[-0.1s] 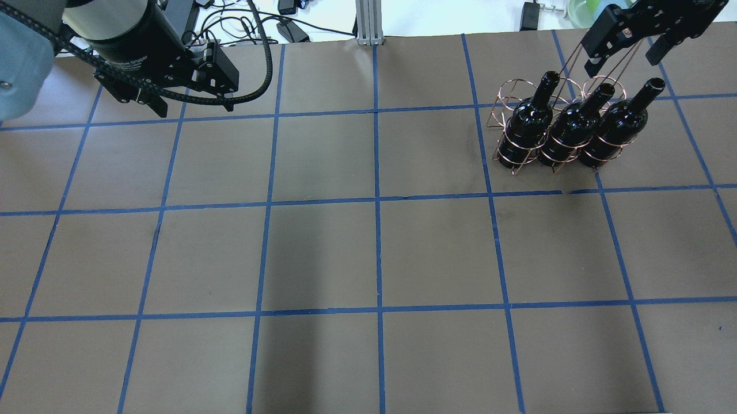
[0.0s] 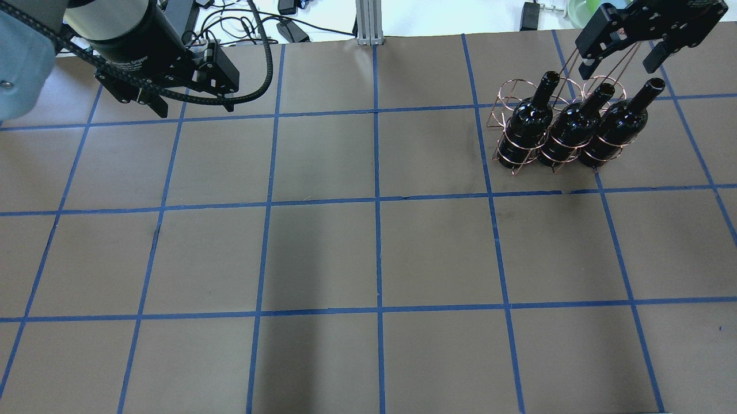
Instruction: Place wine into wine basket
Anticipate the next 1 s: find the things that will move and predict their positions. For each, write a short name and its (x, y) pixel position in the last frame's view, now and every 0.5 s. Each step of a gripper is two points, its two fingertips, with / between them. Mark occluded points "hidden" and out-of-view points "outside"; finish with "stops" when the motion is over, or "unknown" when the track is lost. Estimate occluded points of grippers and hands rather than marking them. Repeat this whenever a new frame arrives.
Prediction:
robot's right gripper: (587, 72)/(648, 65) (532, 97)/(596, 95) (527, 107)/(592, 104)

